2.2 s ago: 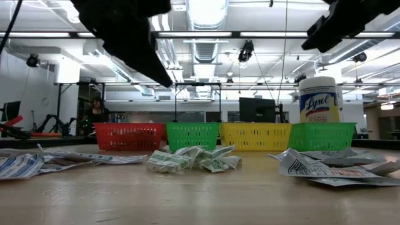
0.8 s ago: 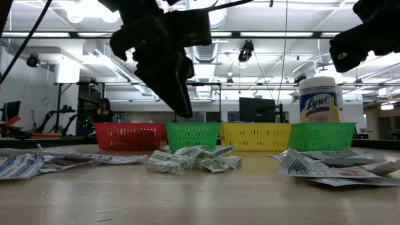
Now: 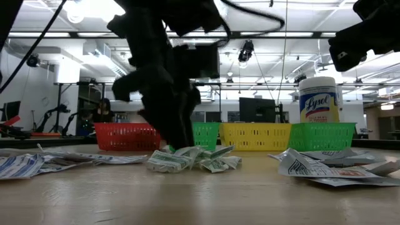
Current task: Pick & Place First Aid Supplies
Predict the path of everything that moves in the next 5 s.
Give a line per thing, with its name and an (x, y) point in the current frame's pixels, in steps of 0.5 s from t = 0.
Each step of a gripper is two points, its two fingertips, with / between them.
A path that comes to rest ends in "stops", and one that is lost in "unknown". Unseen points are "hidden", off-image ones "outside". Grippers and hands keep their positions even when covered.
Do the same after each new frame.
green-and-white wrapped adhesive bandage: (206, 154) (208, 155) (208, 155) (208, 155) (212, 154) (222, 151) (248, 111) (261, 81) (259, 72) (265, 107) (271, 142)
robot's left gripper: (191, 151)/(186, 154) (197, 161)/(193, 164) (195, 156)/(194, 157) (195, 155)/(195, 156) (196, 155)/(196, 155) (208, 149)/(208, 149) (240, 98)/(240, 98) (249, 78)/(249, 78) (247, 72)/(247, 72) (243, 75)/(243, 75) (229, 76)/(229, 76)
robot's right gripper: (336, 38)/(330, 43) (335, 38)/(330, 42) (335, 37)/(330, 42) (335, 38)/(330, 42) (336, 38)/(330, 43) (335, 38)/(330, 42) (334, 45)/(328, 50) (317, 54)/(308, 65) (276, 50)/(272, 64) (267, 66)/(266, 77) (289, 116)/(284, 117)

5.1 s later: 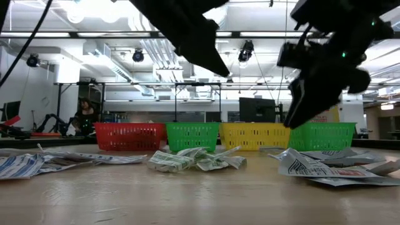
green-and-white wrapped adhesive bandage: (273, 149) (273, 149) (273, 150) (270, 149) (269, 139) (277, 119) (311, 116) hidden hidden hidden hidden
robot's left gripper: (225, 71)/(225, 71) (193, 35)/(193, 35) (158, 37)/(158, 37) (156, 39)/(156, 39) (156, 39)/(156, 39) (154, 43)/(154, 43) (154, 43)/(154, 43) (154, 41)/(154, 41) (154, 40)/(154, 40) (153, 38)/(153, 38) (155, 26)/(155, 26)
robot's right gripper: (290, 127)/(285, 126) (283, 144)/(281, 139) (281, 148)/(279, 145) (281, 154)/(280, 152) (269, 139)/(268, 138) (285, 118)/(285, 118) (317, 113)/(317, 113) (313, 123)/(313, 123) (319, 128)/(319, 128) (317, 126)/(318, 125) (315, 82)/(315, 85)

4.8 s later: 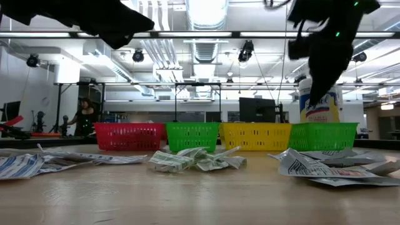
robot's left gripper: (152, 24)/(152, 24) (155, 50)/(155, 50) (158, 99)/(158, 99) (165, 129)/(165, 129) (170, 128)/(157, 131) (170, 140)/(156, 145) (170, 160)/(156, 167) (171, 150)/(159, 155) (169, 152)/(160, 156) (165, 154)/(164, 155) (160, 152)/(160, 152)
robot's right gripper: (313, 104)/(313, 105) (318, 54)/(317, 58) (316, 55)/(315, 58) (326, 57)/(324, 60) (328, 60)/(325, 64) (326, 59)/(324, 62) stops

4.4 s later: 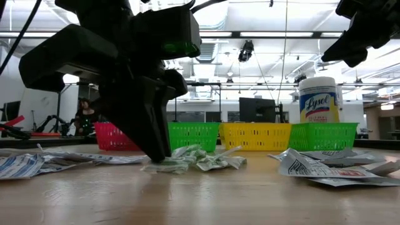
green-and-white wrapped adhesive bandage: (165, 165) (172, 161) (180, 157) (177, 161) (177, 161) (177, 161) (177, 161) (177, 161) (177, 161) (179, 153) (180, 146)
robot's left gripper: (166, 154)/(163, 155) (160, 154)/(160, 154) (172, 135)/(172, 135) (176, 130)/(176, 130) (173, 131)/(173, 131) (174, 115)/(174, 115) (177, 121)/(169, 120) (177, 134)/(167, 134) (175, 146)/(166, 148) (175, 154)/(169, 156) (169, 158)/(169, 158)

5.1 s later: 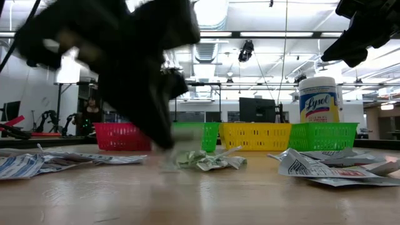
green-and-white wrapped adhesive bandage: (180, 144) (222, 85) (264, 26) (270, 18) (263, 30) (258, 39) (260, 34) (260, 33) (259, 83) (256, 125) (252, 139)
robot's left gripper: (172, 140)/(172, 140) (215, 60)/(215, 60) (264, 22)/(264, 22) (266, 24)/(266, 24) (258, 36)/(258, 36) (256, 40)/(256, 40) (259, 35)/(259, 35) (259, 34)/(259, 34) (253, 44)/(253, 44) (244, 55)/(244, 55) (202, 88)/(202, 88)
robot's right gripper: (325, 56)/(323, 60) (324, 55)/(322, 58) (314, 26)/(309, 30) (293, 35)/(284, 43) (270, 29)/(263, 38) (269, 29)/(262, 38) (266, 32)/(261, 40) (266, 38)/(265, 39) (267, 45)/(267, 45) (269, 43)/(269, 43) (280, 70)/(280, 70)

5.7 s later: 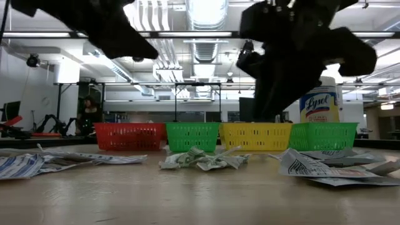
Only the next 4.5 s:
green-and-white wrapped adhesive bandage: (248, 159) (248, 159) (248, 159) (254, 151) (271, 130) (289, 109) (299, 97) hidden hidden hidden
robot's left gripper: (157, 54)/(157, 53) (142, 47)/(142, 45) (142, 45)/(141, 44) stops
robot's right gripper: (266, 119)/(257, 117) (268, 153)/(252, 146) (262, 164)/(249, 158) (255, 159)/(252, 158) (264, 119)/(263, 119) (288, 84)/(288, 84) (301, 111)/(301, 111) (315, 129)/(315, 129) (309, 131)/(310, 130) (307, 100)/(306, 101)

